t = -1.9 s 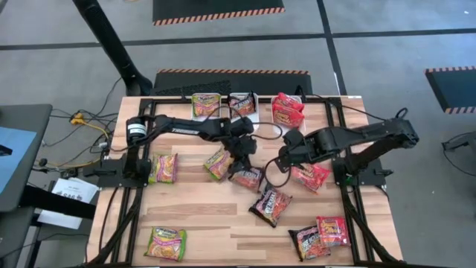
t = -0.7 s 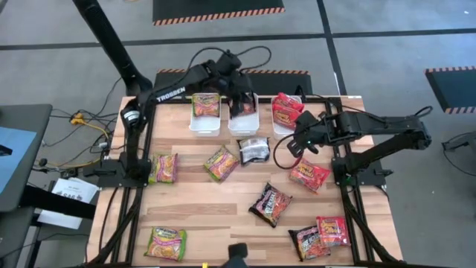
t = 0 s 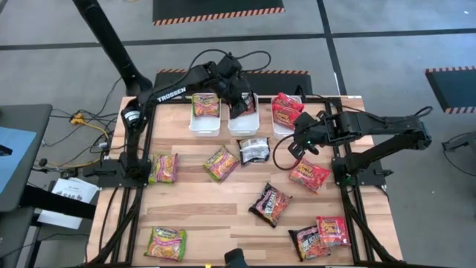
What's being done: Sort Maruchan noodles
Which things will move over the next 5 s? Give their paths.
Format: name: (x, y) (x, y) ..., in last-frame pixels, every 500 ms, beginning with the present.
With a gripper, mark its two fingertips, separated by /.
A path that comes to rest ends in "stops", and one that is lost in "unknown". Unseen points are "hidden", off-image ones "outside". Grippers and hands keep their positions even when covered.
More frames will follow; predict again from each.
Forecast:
robot's left gripper: (248, 107)/(249, 110) (249, 126)/(251, 132) (245, 141)/(247, 148) (245, 154)/(246, 161) (249, 157)/(249, 164) (253, 153)/(253, 160) (252, 147)/(252, 154) (250, 148)/(250, 155) (250, 156)/(250, 156) (254, 156)/(254, 156) (256, 149)/(256, 149)

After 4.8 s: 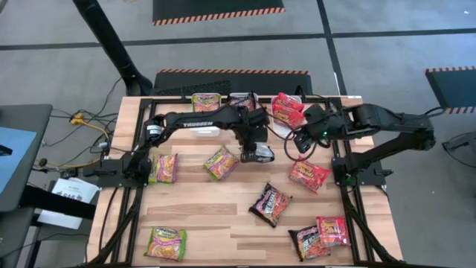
black noodle packet: (258, 152) (262, 146) (266, 141) (268, 138) (268, 137) (266, 135) (264, 133) (264, 133) (266, 135) (267, 130) (265, 109)
robot's left gripper: (255, 151)/(255, 151) (257, 143)/(257, 143) (262, 136)/(262, 136) (264, 134)/(264, 134) (265, 133)/(265, 133) (268, 132)/(268, 132) (270, 131)/(270, 131) (271, 130)/(271, 130) (271, 125)/(271, 128) (263, 111)/(264, 113) (246, 97)/(246, 101)
robot's right gripper: (294, 133)/(301, 128) (302, 127)/(308, 121) (304, 129)/(309, 119) (295, 135)/(297, 121) (285, 146)/(284, 132) (279, 147)/(278, 133) (278, 136)/(279, 125) (278, 132)/(278, 131) (281, 132)/(281, 131) (284, 129)/(284, 129) (279, 110)/(279, 110)

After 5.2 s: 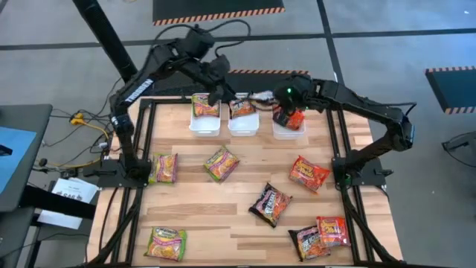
black noodle packet: (263, 98) (252, 62) (248, 71) (244, 80) (241, 89) (241, 97) (241, 106) (242, 106) stops
robot's left gripper: (235, 93)/(236, 98) (218, 92)/(219, 97) (215, 97)/(216, 102) (215, 97)/(216, 101) (212, 100)/(213, 105) (211, 101)/(212, 106) (210, 101)/(211, 106) (209, 102)/(210, 107) stops
robot's right gripper: (277, 100)/(277, 100) (267, 70)/(267, 69) (268, 45)/(269, 45) (260, 62)/(260, 61) (253, 95)/(253, 95) (255, 108)/(255, 107) (254, 109)/(254, 108) (252, 104)/(253, 102) (248, 98)/(250, 95) (253, 102)/(254, 99) (255, 104)/(259, 98)

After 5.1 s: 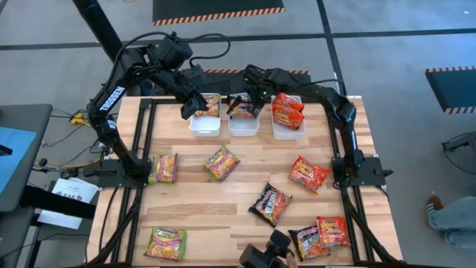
black noodle packet: (244, 109) (244, 109) (244, 109) (244, 109) (244, 109) (246, 110) (249, 111) (249, 112) (249, 113) (249, 115) (249, 118)
robot's left gripper: (207, 104)/(208, 109) (203, 104)/(205, 109) (195, 105)/(196, 110) (190, 109)/(191, 115) (193, 118)/(195, 123) (193, 119)/(195, 124) (193, 119)/(194, 124) stops
robot's right gripper: (256, 104)/(260, 98) (242, 100)/(245, 94) (226, 111)/(229, 104) (225, 111)/(228, 105) (227, 113)/(231, 107) (233, 114)/(239, 109) (234, 116)/(240, 112) (229, 114)/(235, 110) (244, 102)/(250, 97) (241, 113)/(246, 109) (238, 109)/(243, 105)

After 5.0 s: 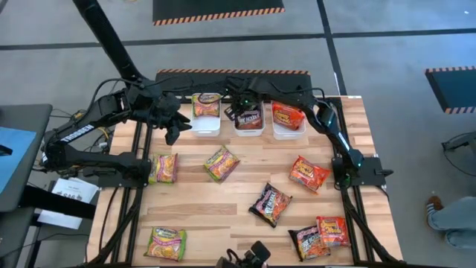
robot's left gripper: (190, 121)/(192, 126) (188, 123)/(190, 128) (188, 123)/(190, 128) (188, 123)/(190, 128) (188, 122)/(189, 127) (188, 121)/(189, 126) (187, 120)/(189, 125) (180, 129)/(182, 134) (171, 138)/(175, 143) (164, 151)/(170, 153) (160, 157)/(166, 157)
robot's right gripper: (237, 110)/(243, 105) (243, 115)/(248, 110) (245, 125)/(250, 121) (247, 128)/(252, 124) (244, 121)/(250, 117) (243, 117)/(249, 113) (241, 114)/(247, 110) (240, 125)/(246, 119) (251, 142)/(258, 134) (259, 148)/(263, 139) (259, 148)/(262, 138)

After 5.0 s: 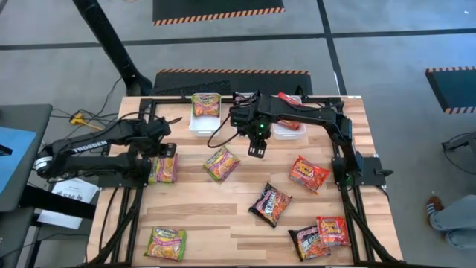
green and pink noodle packet: (163, 168) (163, 168) (163, 168) (163, 168) (162, 168) (169, 167) (178, 157) (187, 139) (197, 121) (207, 103) hidden
robot's left gripper: (160, 156)/(166, 157) (162, 158)/(169, 159) (164, 163)/(171, 165) (164, 163)/(171, 166) (167, 165)/(169, 166) (175, 164)/(175, 164) (179, 150)/(179, 150) (181, 121)/(181, 121) (189, 92)/(189, 92) (196, 88)/(196, 88) (202, 100)/(202, 100)
robot's right gripper: (259, 148)/(262, 138) (258, 147)/(260, 137) (256, 149)/(258, 139) (255, 151)/(257, 141) (254, 151)/(256, 141) (254, 151)/(256, 141) (255, 150)/(257, 140) (256, 146)/(262, 137) (251, 144)/(257, 136) (246, 143)/(252, 134) (246, 143)/(252, 134)

